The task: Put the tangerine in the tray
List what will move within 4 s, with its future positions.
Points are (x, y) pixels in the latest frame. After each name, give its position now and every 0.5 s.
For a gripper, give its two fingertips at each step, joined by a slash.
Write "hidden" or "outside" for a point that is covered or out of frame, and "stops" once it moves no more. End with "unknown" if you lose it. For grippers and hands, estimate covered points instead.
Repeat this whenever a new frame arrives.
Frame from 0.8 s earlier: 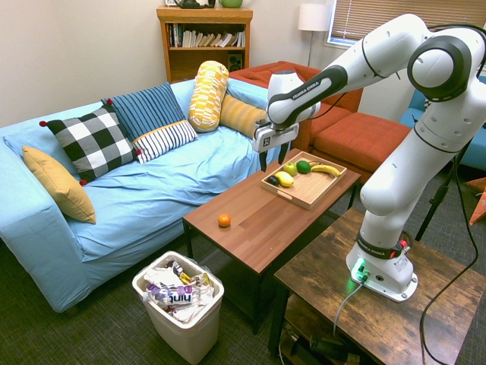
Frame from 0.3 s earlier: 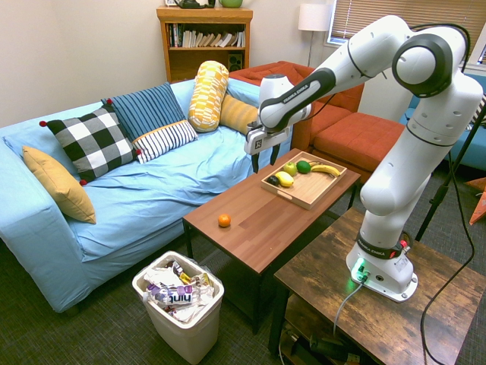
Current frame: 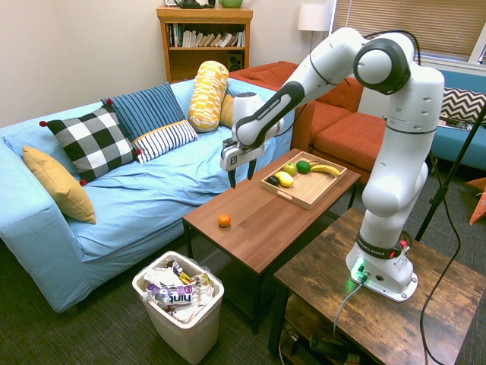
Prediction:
orange tangerine: (224, 221) (224, 221) (224, 221) (224, 221) (224, 221) (253, 194) (282, 168) (299, 168) (309, 181)
robot gripper: (233, 188)/(249, 179) (226, 210)/(242, 201) (220, 222)/(236, 213) (216, 226)/(231, 217) (218, 226)/(229, 219) (248, 199)/(258, 192) (278, 171)/(288, 166) (294, 171)/(305, 166) (304, 184)/(314, 179)

